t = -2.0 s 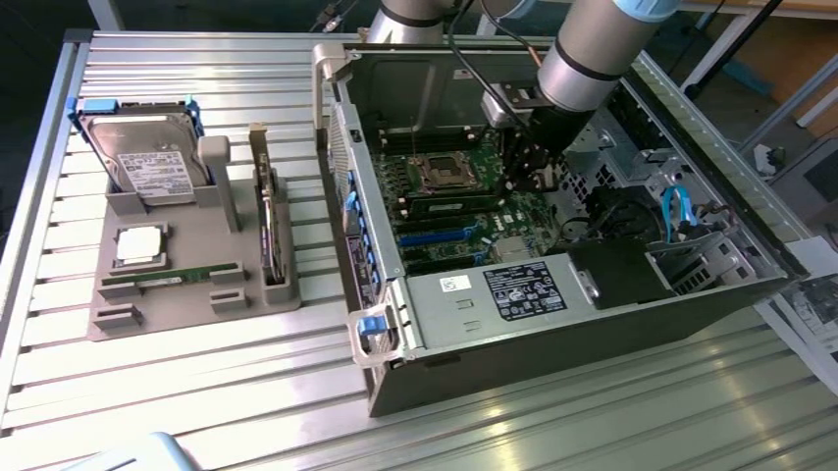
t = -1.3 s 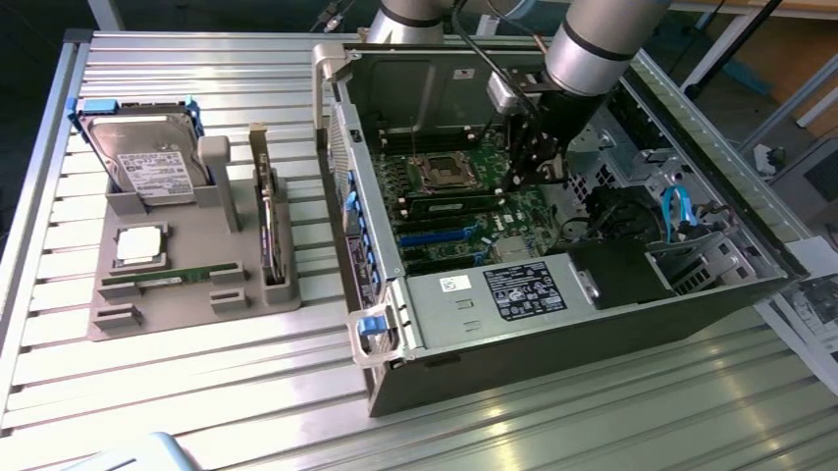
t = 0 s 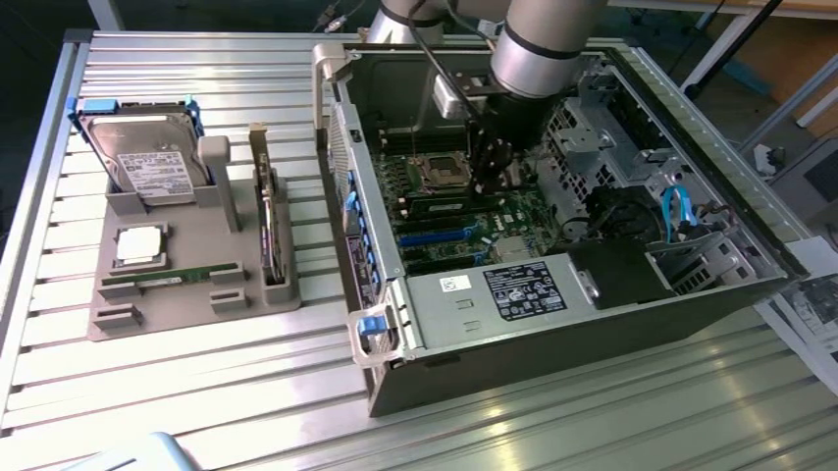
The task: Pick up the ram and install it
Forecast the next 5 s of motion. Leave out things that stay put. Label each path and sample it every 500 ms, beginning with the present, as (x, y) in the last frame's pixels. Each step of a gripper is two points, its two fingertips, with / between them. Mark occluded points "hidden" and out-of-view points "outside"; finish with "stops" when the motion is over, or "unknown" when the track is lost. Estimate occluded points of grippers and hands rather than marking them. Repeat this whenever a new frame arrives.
black robot gripper: (473, 196)/(471, 191) (453, 198)/(452, 193) (438, 200)/(438, 195) (427, 201)/(427, 196) (425, 203)/(425, 198) (424, 204)/(424, 199) (422, 206)/(422, 201) (422, 205)/(422, 200) (424, 200)/(424, 195) (425, 196)/(425, 190) (427, 191)/(427, 186)

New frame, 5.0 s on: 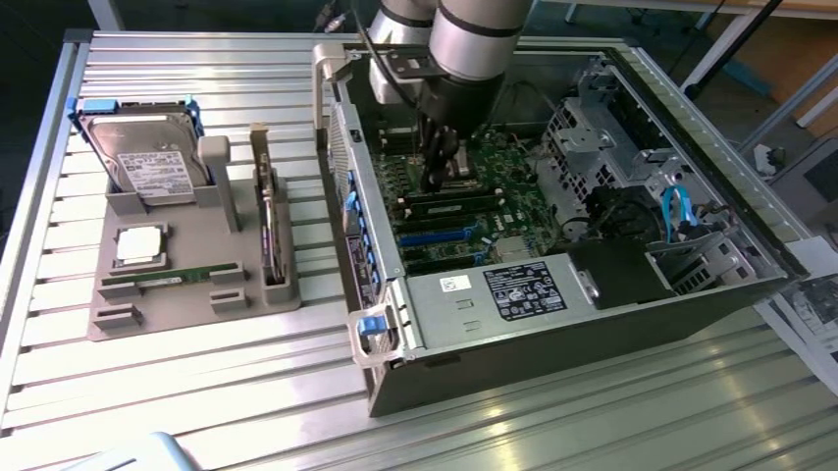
black robot gripper: (427, 191)/(427, 186) (437, 187)/(437, 181) (448, 182)/(447, 177) (458, 178)/(457, 172) (469, 173)/(467, 168) (478, 171)/(476, 166) (486, 170)/(484, 165) (494, 169)/(492, 164) stops

